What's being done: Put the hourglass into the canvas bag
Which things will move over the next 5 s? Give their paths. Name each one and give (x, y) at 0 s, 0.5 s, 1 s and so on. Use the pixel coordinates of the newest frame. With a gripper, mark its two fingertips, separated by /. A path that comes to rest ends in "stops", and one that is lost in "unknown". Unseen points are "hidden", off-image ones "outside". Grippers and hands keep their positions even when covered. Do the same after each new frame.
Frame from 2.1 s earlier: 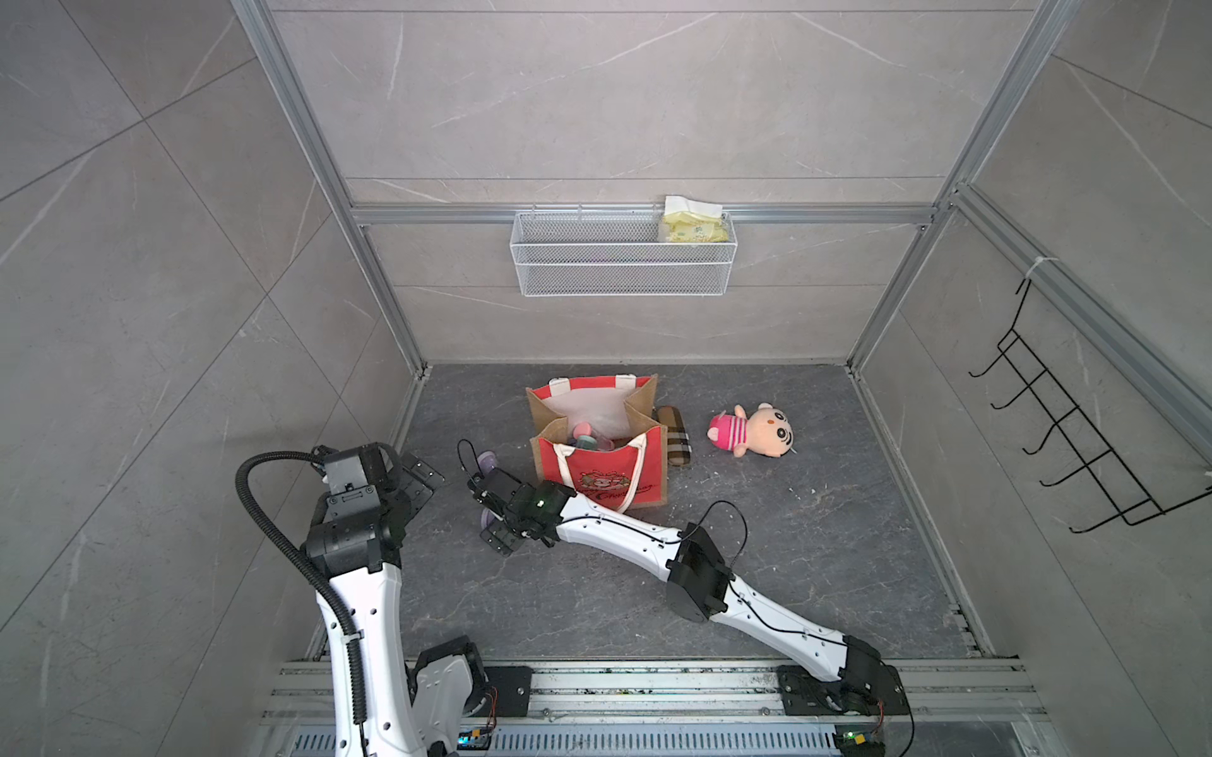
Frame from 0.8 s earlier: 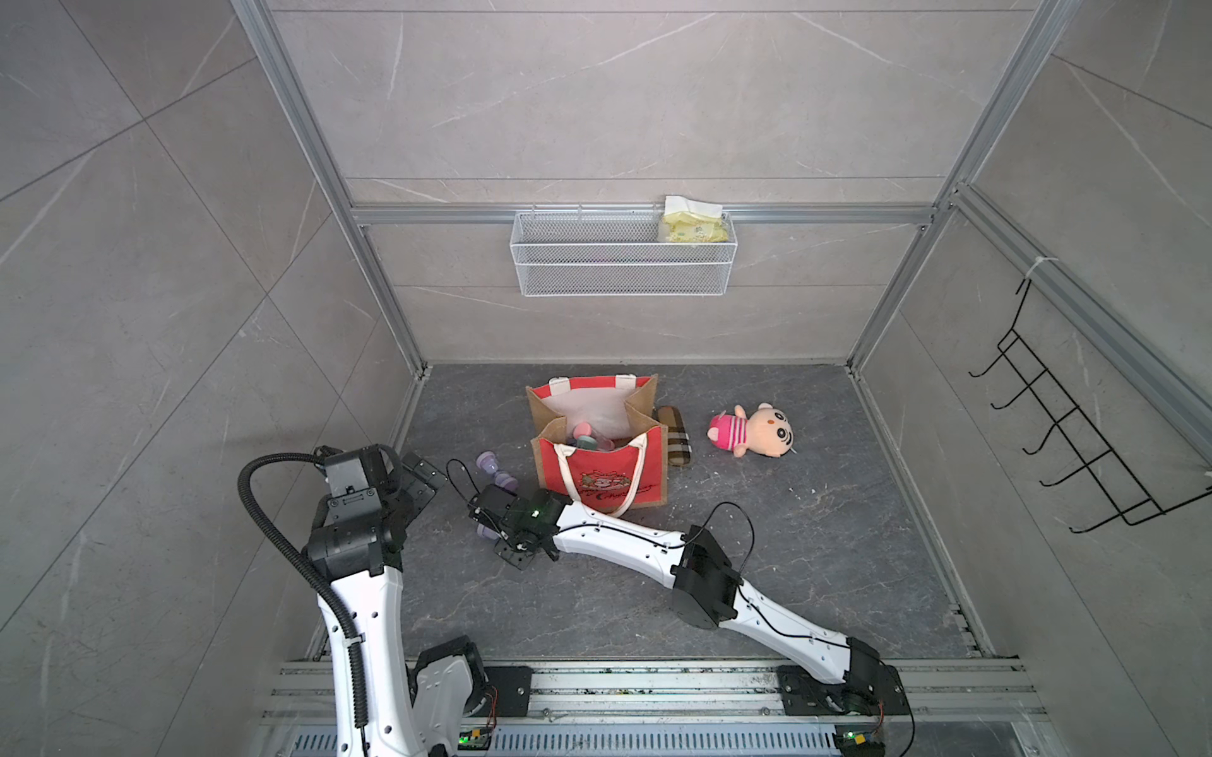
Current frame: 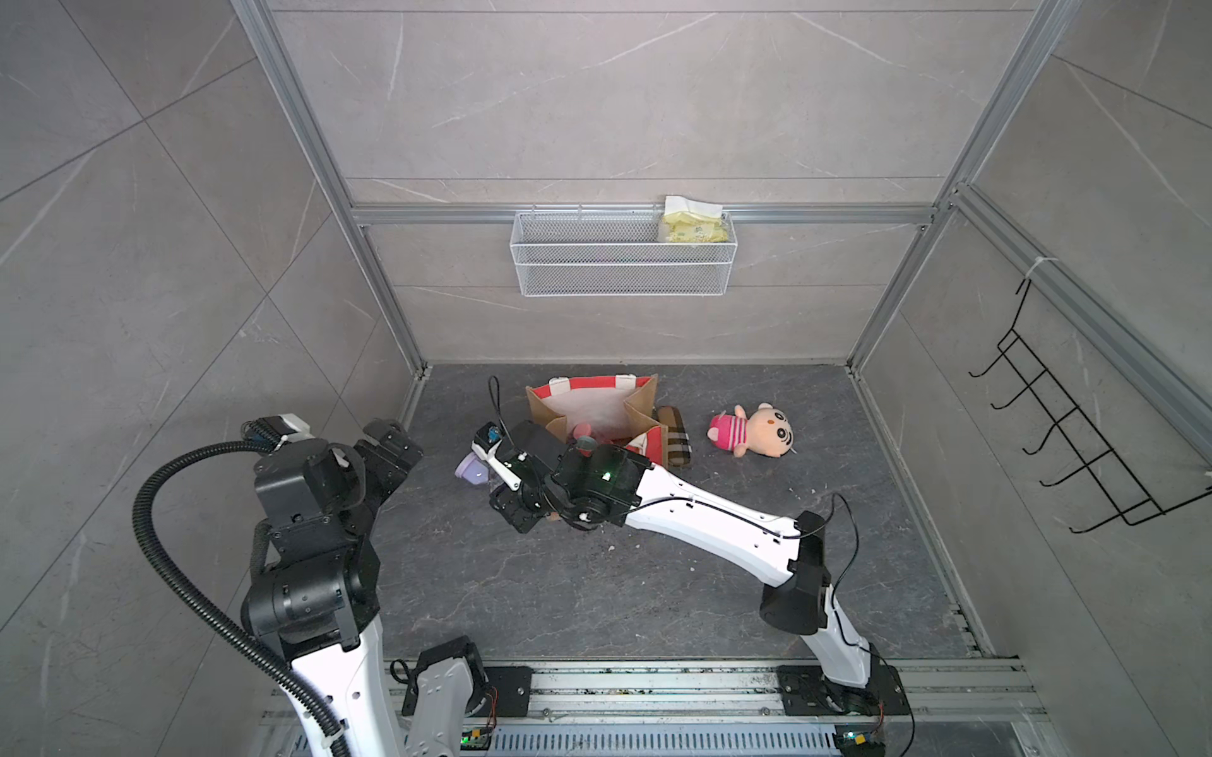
purple hourglass: (477, 466) (525, 430) (572, 395) (587, 396) (580, 423) (573, 447) hidden hidden hidden hidden hidden
red canvas bag: (598, 445) (599, 447) (600, 449) (601, 450) (603, 450) (604, 450) (603, 450) (616, 470) (622, 477) stops
pink hourglass: (583, 435) (583, 435) (583, 435) hidden hidden hidden hidden hidden hidden hidden (610, 464)
robot's left gripper: (352, 473)/(398, 423) (406, 446)/(441, 407) (501, 427)/(541, 404) (535, 416)/(561, 404) (538, 412)/(555, 404) (537, 411)/(554, 403) (532, 409)/(551, 400) (500, 404)/(531, 388) (503, 415)/(534, 399) (512, 422)/(539, 407) (564, 444)/(588, 439)
robot's right gripper: (493, 504)/(511, 487) (573, 418)/(594, 409) (594, 414)/(615, 408) (593, 426)/(613, 422) (601, 442)/(620, 438) (600, 454)/(619, 450) (585, 447)/(625, 438) (580, 433)/(626, 425) stops

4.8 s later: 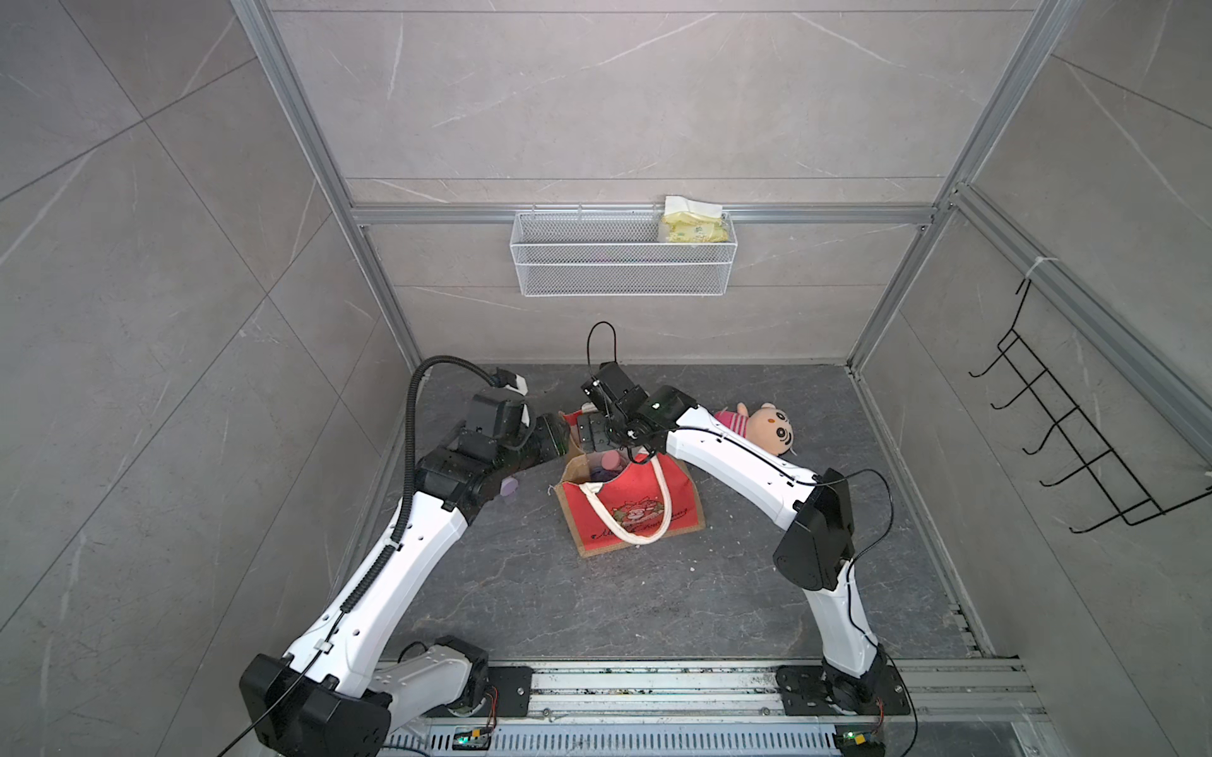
robot's left gripper: (542, 437)/(568, 427) (592, 452)/(615, 453) (614, 464)/(629, 468) (636, 475)/(640, 477) (645, 482)/(646, 482) (653, 490)/(654, 490) (656, 497)/(657, 497) (656, 502)/(657, 502) (607, 460)/(631, 466) (474, 472)/(509, 452) (480, 494)/(510, 472)
robot's right gripper: (585, 435)/(630, 427) (587, 429)/(633, 423) (590, 432)/(637, 427) (596, 433)/(642, 436) (603, 428)/(647, 439) (612, 422)/(651, 443) (617, 412)/(646, 443) (621, 406)/(633, 423) (628, 382)/(656, 404) (619, 429)/(663, 430) (620, 467)/(666, 450)

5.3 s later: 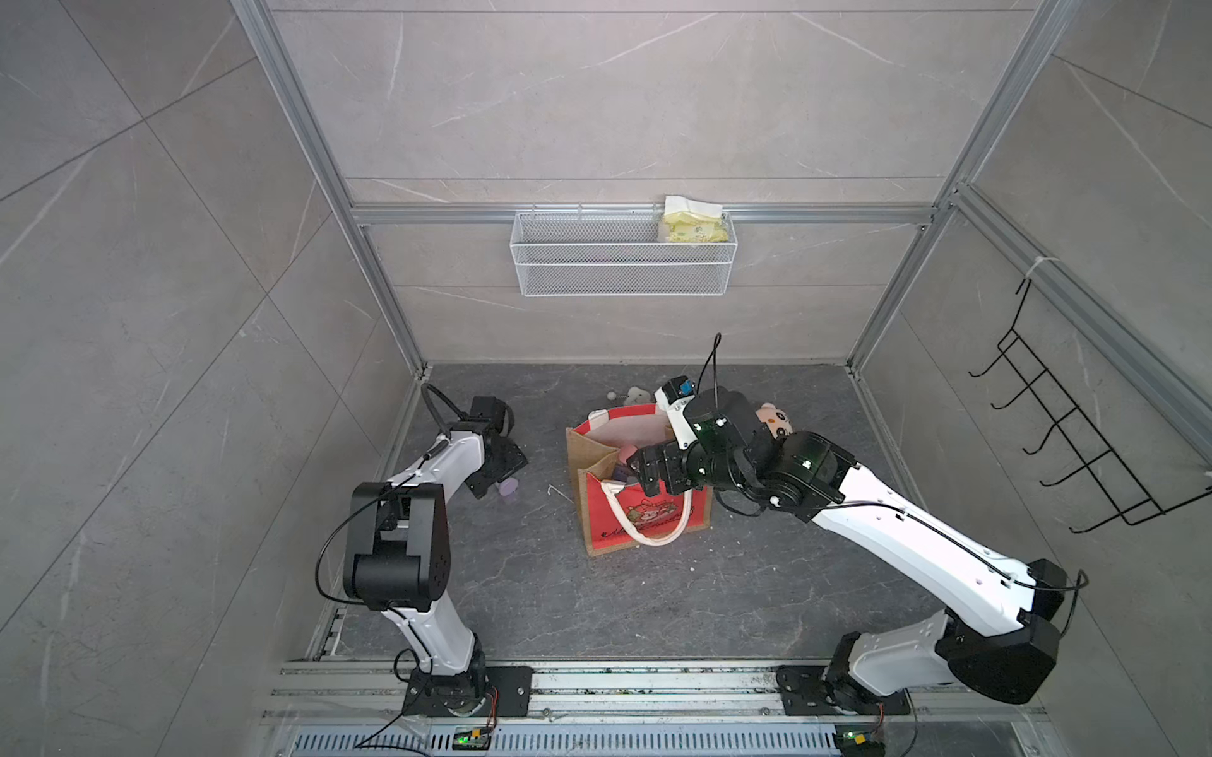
purple hourglass: (496, 473) hidden hidden hidden hidden (595, 382) (655, 399) (671, 431) (676, 435) (678, 448) hidden
robot's left gripper: (485, 487)/(514, 466) (497, 495)/(518, 480) (501, 495)/(516, 484) (502, 491)/(518, 482) (516, 441)/(537, 436) (571, 428)/(594, 429) (633, 441)/(653, 449) (641, 461)/(658, 473) (645, 461)/(660, 472) (647, 469)/(666, 481) (629, 440)/(671, 463)
robot's right gripper: (628, 464)/(676, 447) (634, 462)/(682, 445) (637, 461)/(686, 445) (655, 450)/(705, 440) (664, 434)/(716, 427) (670, 443)/(718, 437) (701, 432)/(750, 437) (709, 429)/(757, 439) (702, 432)/(748, 443) (703, 430)/(750, 442) (730, 404)/(778, 418)

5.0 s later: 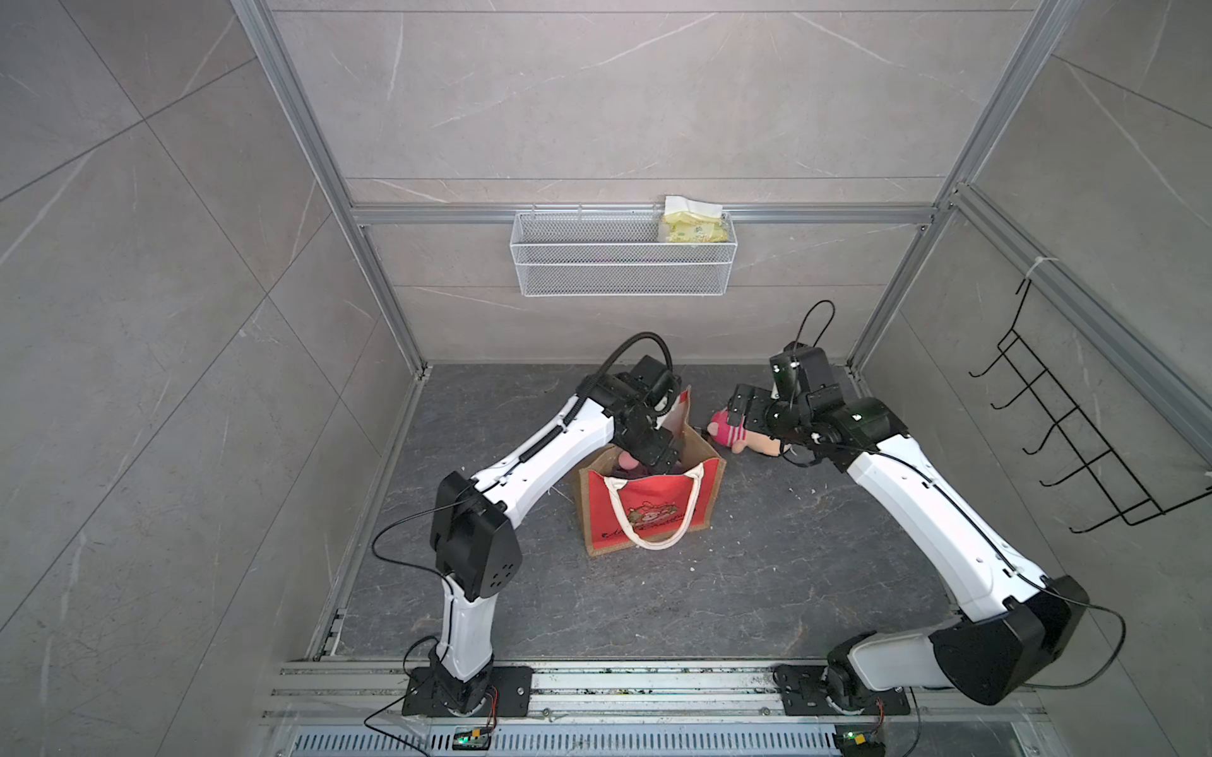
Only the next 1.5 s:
robot's left gripper: (629, 440)/(671, 463) (433, 444)/(492, 427) (451, 496)/(498, 489) (444, 484)/(490, 474)
robot's right gripper: (730, 404)/(779, 418) (805, 463)/(857, 479) (772, 467)/(819, 473) (761, 464)/(805, 465)

